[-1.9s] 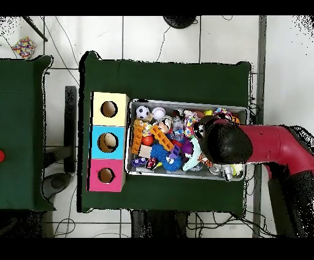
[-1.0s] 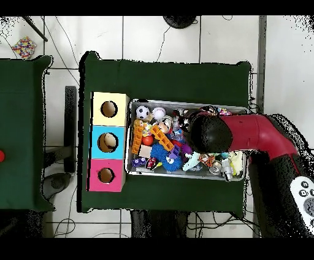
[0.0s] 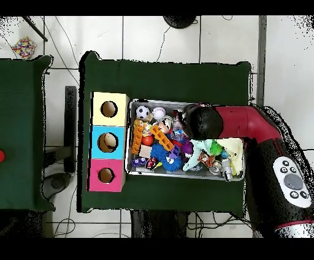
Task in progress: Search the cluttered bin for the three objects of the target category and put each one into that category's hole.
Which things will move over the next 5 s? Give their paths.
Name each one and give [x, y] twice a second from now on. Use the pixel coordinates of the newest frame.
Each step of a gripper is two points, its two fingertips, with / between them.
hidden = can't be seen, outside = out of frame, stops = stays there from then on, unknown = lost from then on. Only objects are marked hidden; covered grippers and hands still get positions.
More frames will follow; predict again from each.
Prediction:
polka-dot cloth: hidden [192, 124] [192, 124] [192, 124] [192, 124] [192, 124] [192, 124] [191, 123] [191, 122] [190, 120] [187, 118]
gripper: [187, 113]/[196, 108] [190, 114]/[199, 109] [193, 117]/[202, 113] [194, 121]/[203, 117] [191, 123]/[200, 120] [191, 123]/[200, 120] [191, 124]/[200, 120] [192, 124]/[200, 121] [196, 122]/[196, 122] [197, 120]/[197, 120] [198, 114]/[198, 114]

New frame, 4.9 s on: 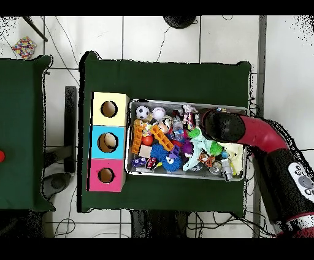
polka-dot cloth: [189, 118] [177, 117] [163, 118] [152, 120] [145, 121] [135, 118] [127, 113] [117, 109] [105, 110] [102, 111] [106, 110]
gripper: [198, 114]/[198, 114] [187, 113]/[187, 113] [171, 116]/[171, 116] [162, 117]/[162, 117] [152, 119]/[152, 119] [143, 117]/[143, 117] [138, 110]/[138, 110] [128, 107]/[128, 107] [114, 108]/[114, 108] [109, 108]/[109, 108] [115, 107]/[115, 107]

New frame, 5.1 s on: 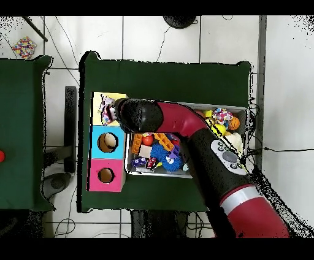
polka-dot cloth: [107, 110] [112, 105] [116, 104] [117, 104] [114, 104] [108, 104] stops
gripper: [116, 106]/[116, 106] [120, 103]/[120, 103] [126, 102]/[126, 102] [125, 102]/[125, 102] [124, 102]/[124, 102] [115, 101]/[115, 101] [111, 102]/[111, 102] [115, 103]/[115, 103] stops

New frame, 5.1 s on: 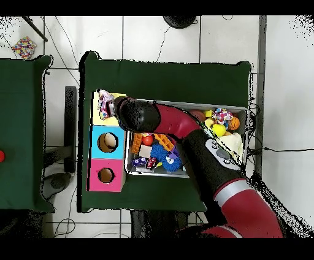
gripper: [115, 102]/[115, 102] [115, 105]/[115, 105] [115, 111]/[115, 111] [115, 111]/[115, 111] [115, 111]/[115, 111] [111, 111]/[115, 111] [110, 111]/[115, 110] [108, 112]/[117, 110] [108, 108]/[118, 106] stops

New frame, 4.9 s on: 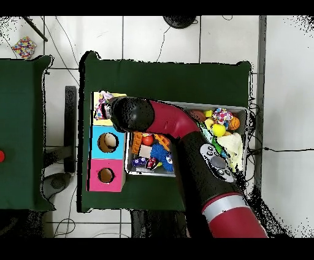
gripper: [108, 107]/[119, 105] [113, 106]/[113, 106] [113, 106]/[113, 106] [115, 106]/[115, 106] [121, 108]/[121, 108] [121, 110]/[121, 110] [115, 111]/[115, 111] [115, 110]/[115, 110] [114, 111]/[114, 111] [114, 113]/[114, 113] [120, 110]/[120, 110]

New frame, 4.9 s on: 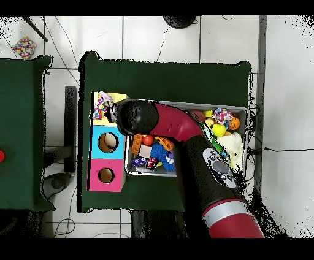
polka-dot cloth: [103, 105] [103, 105] [103, 105] [103, 106] [103, 106] [103, 107] [103, 109] [105, 111] [108, 112] hidden hidden
gripper: [118, 111]/[118, 111] [120, 110]/[120, 110] [119, 108]/[119, 108] [115, 105]/[115, 105] [109, 101]/[109, 101] [107, 99]/[107, 99] [106, 103]/[106, 103] [107, 106]/[107, 106] [116, 112]/[116, 112] [124, 114]/[124, 114] [138, 114]/[138, 114]

